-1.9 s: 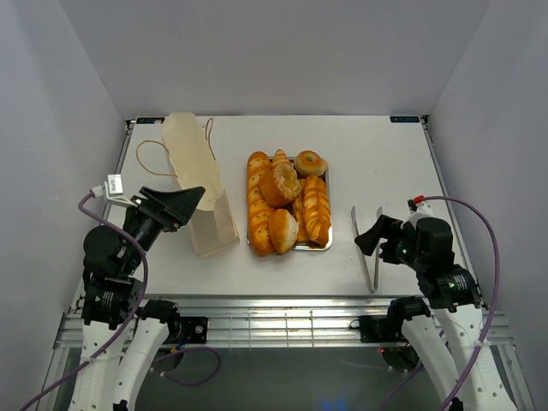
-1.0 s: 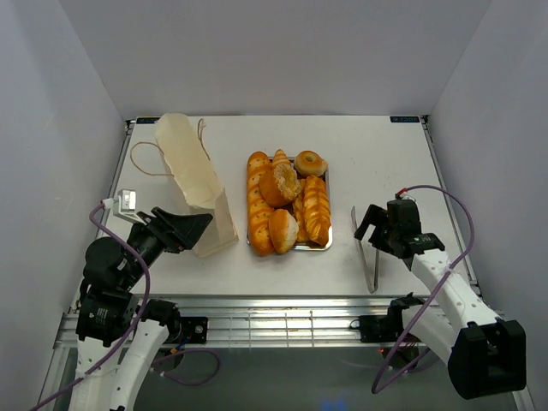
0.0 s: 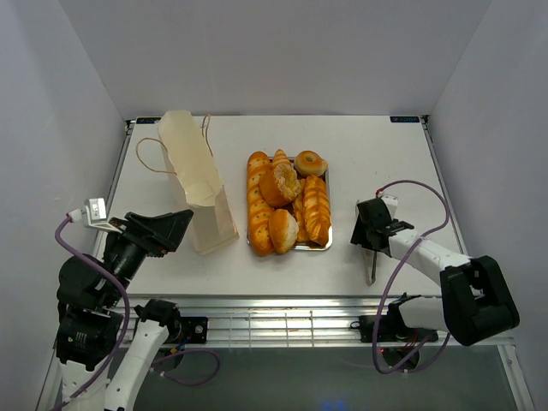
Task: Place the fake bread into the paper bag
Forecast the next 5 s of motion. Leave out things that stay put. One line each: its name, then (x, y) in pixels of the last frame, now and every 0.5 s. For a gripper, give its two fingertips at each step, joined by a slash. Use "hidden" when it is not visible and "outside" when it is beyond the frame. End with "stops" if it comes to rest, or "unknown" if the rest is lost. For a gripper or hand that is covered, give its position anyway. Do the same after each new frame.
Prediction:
metal tongs: (369, 241) (356, 212) (355, 212) (363, 206) (363, 187) (354, 193) (349, 200) (350, 207) (345, 215) stops
robot's left gripper: (172, 211)/(190, 207) (148, 215)/(167, 206) (144, 213)/(167, 199) (144, 213)/(167, 199) (131, 188)/(160, 174) (134, 173)/(167, 157) (135, 172)/(167, 157) (136, 167)/(157, 156) (142, 160)/(149, 157) (145, 160)/(151, 157) (148, 161)/(154, 158)
robot's right gripper: (359, 239)/(378, 245) (344, 211)/(371, 215) (347, 213)/(367, 216) (358, 207)/(371, 210) (354, 186)/(367, 189) (345, 194)/(356, 196) (340, 201)/(351, 202) (340, 209)/(352, 210) (336, 218)/(348, 219) (334, 221)/(347, 222) (330, 223)/(341, 224)

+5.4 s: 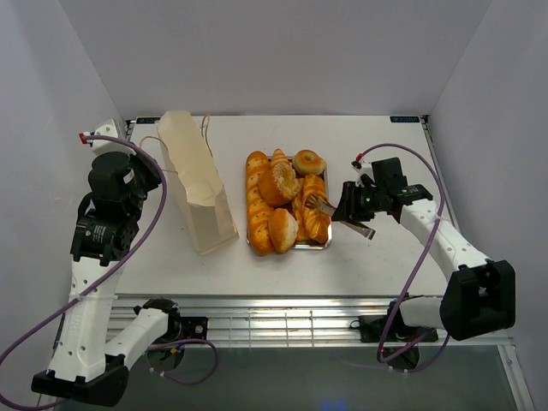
metal tongs: (340, 217) (320, 182) (301, 148) (254, 149) (234, 154) (235, 160) (234, 162) (235, 162) (274, 148) (336, 146) (339, 203)
ridged long bread loaf: (315, 208) (276, 166) (236, 124) (188, 135) (178, 145) (185, 153) (190, 161) (196, 180) (200, 192) stops
robot's left gripper: (148, 161)/(153, 159) (148, 162)/(154, 159) (150, 163)/(155, 161) (151, 169)/(156, 167) (151, 172)/(155, 171) stops
robot's right gripper: (332, 218)/(341, 218) (333, 182)/(341, 181) (310, 151)/(310, 148) (247, 159)/(245, 158) (231, 158)/(232, 159) (230, 166)/(233, 168) (229, 168)/(235, 170) (229, 169)/(236, 170) (243, 157)/(248, 157) (330, 155)/(337, 152) (331, 215)/(340, 215)

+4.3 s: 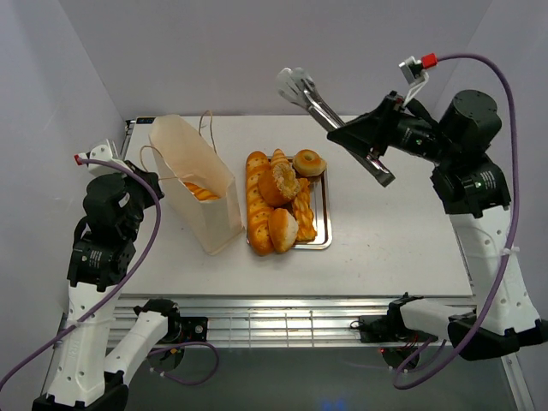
metal tongs: (335, 126) (338, 183) (339, 218) (335, 217) (332, 217) (337, 214) (344, 208) (336, 164) (286, 148) (240, 150) (238, 159)
braided bread: (303, 210) (303, 210) (303, 210) (303, 210) (303, 210) (307, 203) (312, 191) (286, 137) (227, 127) (180, 142) (184, 154)
robot's right gripper: (323, 133)/(329, 129) (328, 203)/(337, 203) (331, 225)/(342, 226) (328, 222)/(338, 223) (324, 218)/(333, 219) (327, 215)/(334, 216) (338, 214)/(345, 214) (334, 163)/(339, 162) (257, 143)/(260, 140) (235, 157)/(239, 155) (233, 169)/(238, 166)

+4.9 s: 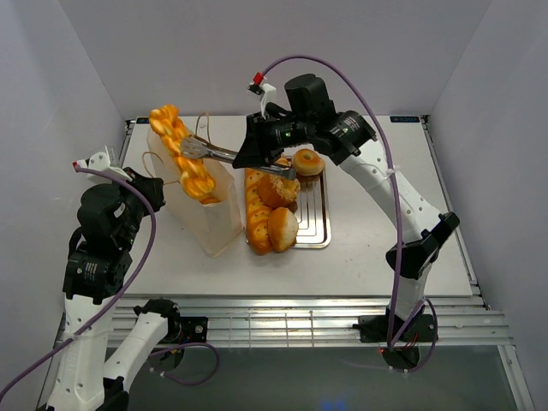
metal tongs: (237, 158) (241, 163) (245, 168) (257, 157) (269, 147) (322, 173) (331, 221) (324, 234) (319, 236) (326, 239) (333, 241)
braided bread: (182, 152) (189, 157) (196, 162) (199, 177) (202, 193) stops
smooth round bun: (283, 229) (283, 229) (283, 229) (283, 229) (283, 229) (283, 229) (283, 229) (283, 229) (284, 229) (290, 229) (297, 229)
robot's left gripper: (157, 178)/(160, 177) (157, 178)/(160, 177) (157, 179)/(160, 178) (157, 180)/(160, 179) (157, 180)/(160, 179) (158, 182)/(161, 181) (162, 182)/(165, 181) (165, 184)/(168, 183) stops
robot's right gripper: (232, 165)/(236, 162) (238, 170)/(244, 166) (238, 175)/(245, 170) (236, 177)/(245, 170) (262, 156)/(271, 147) (327, 164)/(341, 159) (321, 229)/(331, 226) (312, 238)/(321, 235) (310, 240)/(319, 237) (314, 241)/(324, 237) (325, 245)/(336, 242)

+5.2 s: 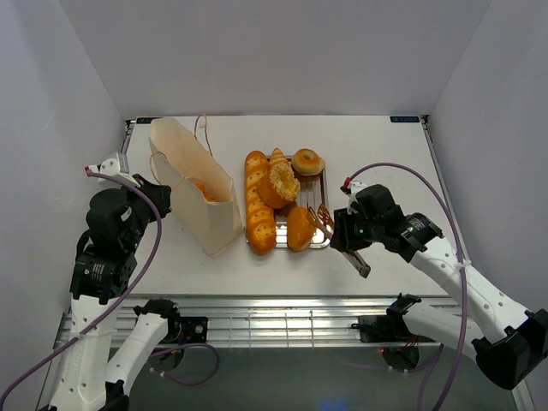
metal tongs: (338, 241) (326, 224) (312, 201) (306, 193) (303, 194) (306, 191) (320, 184) (329, 202) (329, 203) (326, 201) (320, 210)
smooth round bun: (301, 229) (311, 227) stops
crumb-topped round bread: (278, 186) (278, 186) (278, 186) (278, 186) (278, 186) (279, 180) (294, 167) (302, 185) (302, 187) (300, 187) (295, 191)
robot's right gripper: (330, 244)/(342, 241) (324, 225)/(336, 222) (305, 205)/(316, 200) (297, 199)/(309, 193) (295, 200)/(306, 195) (301, 200)/(304, 199) (317, 183)/(320, 181) (324, 205)/(327, 204) (324, 206)/(328, 204) (319, 207)/(329, 204) (311, 206)/(323, 201)

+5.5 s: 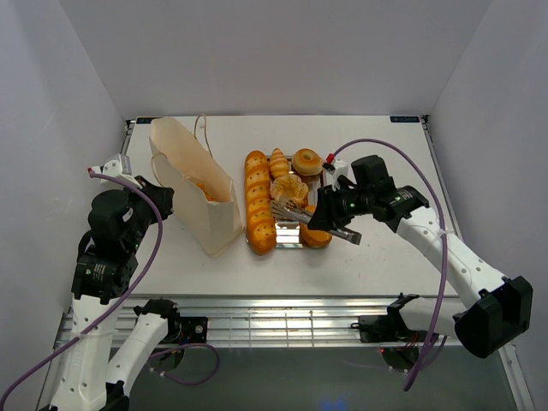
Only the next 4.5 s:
metal tongs: (314, 221) (314, 232) (313, 240) (310, 240) (308, 241) (309, 248) (311, 253) (313, 258) (311, 253) (309, 250)
robot's right gripper: (308, 226)/(316, 222) (309, 244)/(318, 241) (305, 245)/(315, 243) (304, 245)/(313, 244) (301, 242)/(312, 243) (302, 251)/(312, 254) (305, 256)/(314, 261) (306, 257)/(314, 265) (305, 252)/(311, 260) (303, 248)/(310, 256)

